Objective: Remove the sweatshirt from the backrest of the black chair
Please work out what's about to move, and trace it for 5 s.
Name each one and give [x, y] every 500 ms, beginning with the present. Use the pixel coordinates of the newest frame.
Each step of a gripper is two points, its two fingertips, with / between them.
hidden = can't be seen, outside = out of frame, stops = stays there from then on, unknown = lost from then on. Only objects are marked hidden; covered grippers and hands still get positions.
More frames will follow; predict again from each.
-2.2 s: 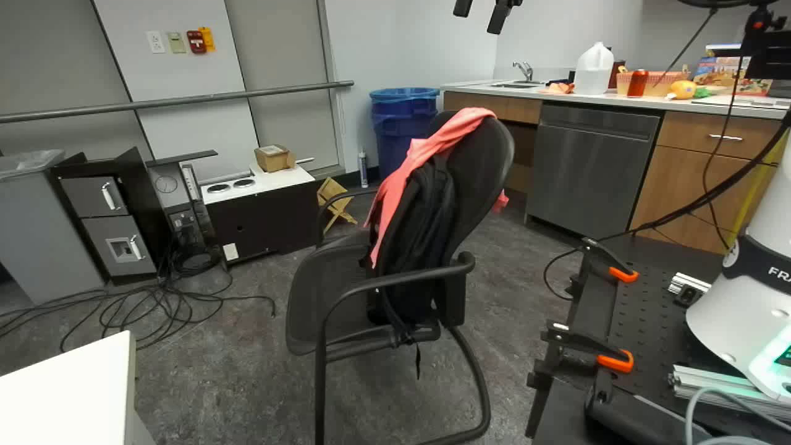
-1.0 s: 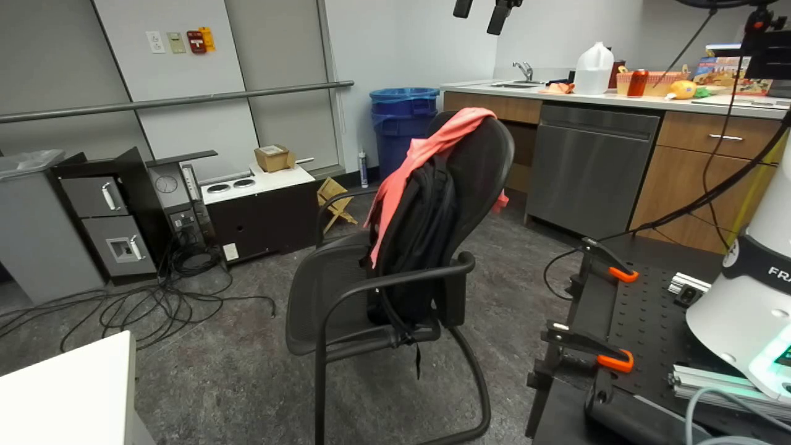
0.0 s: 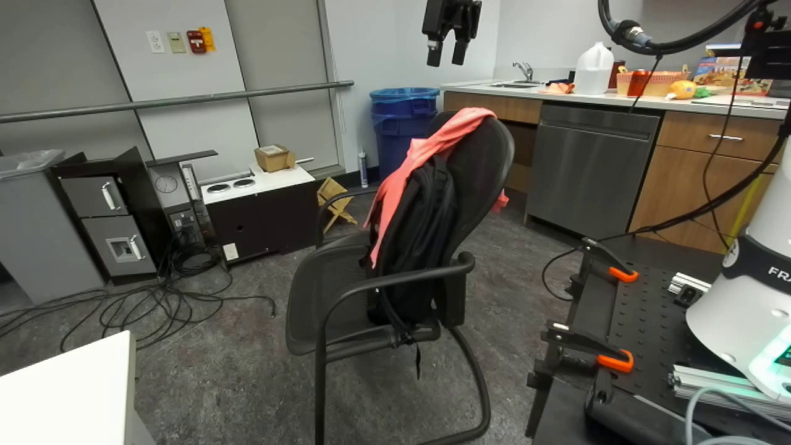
coral pink sweatshirt: [425, 159] [425, 159] [425, 159] [425, 159] [425, 159] [425, 159] [425, 159] [425, 156] [417, 137] [368, 136] [308, 145]
gripper: [457, 64]/[435, 66] [442, 68]/[425, 77] [447, 74]/[433, 87] [467, 83]/[456, 99] [474, 96]/[467, 114] [473, 104]/[470, 125] [474, 111]/[474, 126] [466, 116]/[466, 118] [425, 89]/[425, 92] [357, 52]/[356, 54] [306, 14]/[305, 16]

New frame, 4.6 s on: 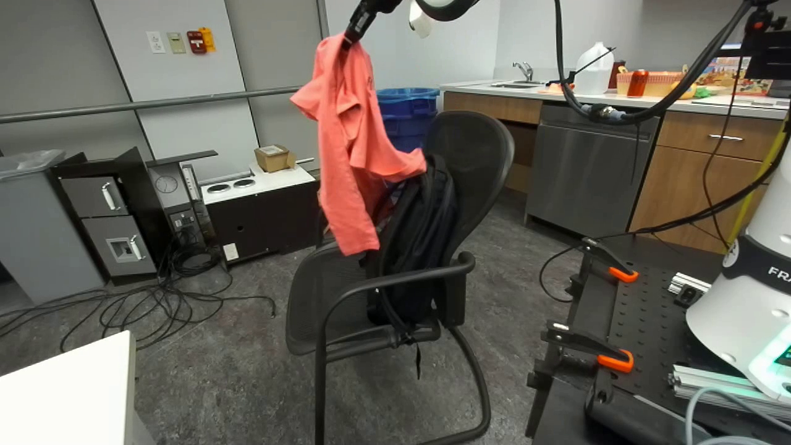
coral pink sweatshirt: [353, 138] [302, 145] [335, 136] [363, 132] [369, 144] [373, 157] [355, 224] [341, 278] stops
gripper: [344, 43]/[343, 46] [305, 12]/[303, 14] [329, 27]/[327, 28] [357, 45]/[355, 47] [375, 48]/[366, 58] [398, 55]/[382, 75] [405, 95]/[389, 112] [423, 87]/[404, 97] [427, 66]/[406, 73] [435, 66]/[414, 73] [437, 66]/[415, 73]

